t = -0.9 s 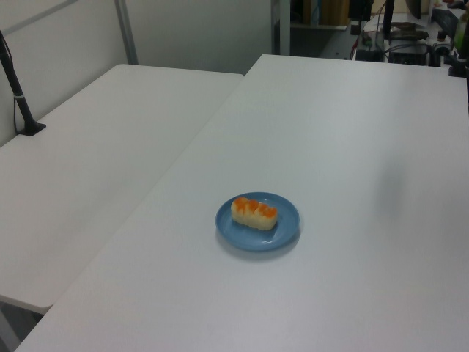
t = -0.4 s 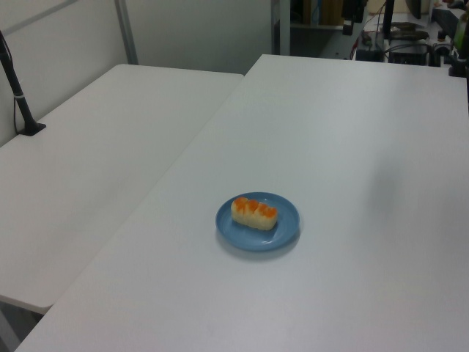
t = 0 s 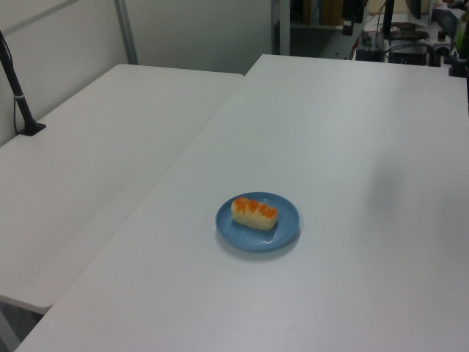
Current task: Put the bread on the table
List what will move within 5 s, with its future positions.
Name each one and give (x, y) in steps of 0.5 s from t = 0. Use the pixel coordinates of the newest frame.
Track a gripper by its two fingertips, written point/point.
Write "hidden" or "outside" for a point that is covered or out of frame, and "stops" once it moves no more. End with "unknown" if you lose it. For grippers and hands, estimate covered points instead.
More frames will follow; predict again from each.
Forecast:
bread roll: (254, 213) (254, 213) (254, 213) (254, 213) (254, 213) (254, 213) (254, 213) (258, 206) (275, 172) (336, 168) (367, 176)
gripper: (358, 23)/(348, 35) (356, 29)/(348, 42) (341, 61)/(335, 75) (307, 114)/(291, 127) (284, 161)/(266, 174) (270, 189)/(251, 203) (271, 202)/(253, 218) (268, 219)/(258, 230) (288, 178)/(283, 188) (353, 158)/(353, 168) (381, 173)/(383, 183)

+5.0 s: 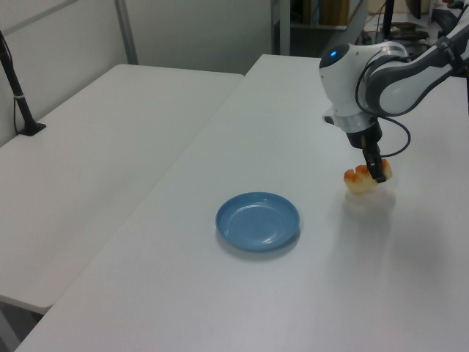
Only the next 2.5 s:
bread roll: (368, 177) (370, 178) (377, 181) (380, 183) stops
gripper: (381, 173)/(383, 182) (382, 168)/(385, 185) (384, 160)/(389, 182) (369, 76)/(362, 91) (365, 25)/(352, 36) (359, 24)/(348, 36)

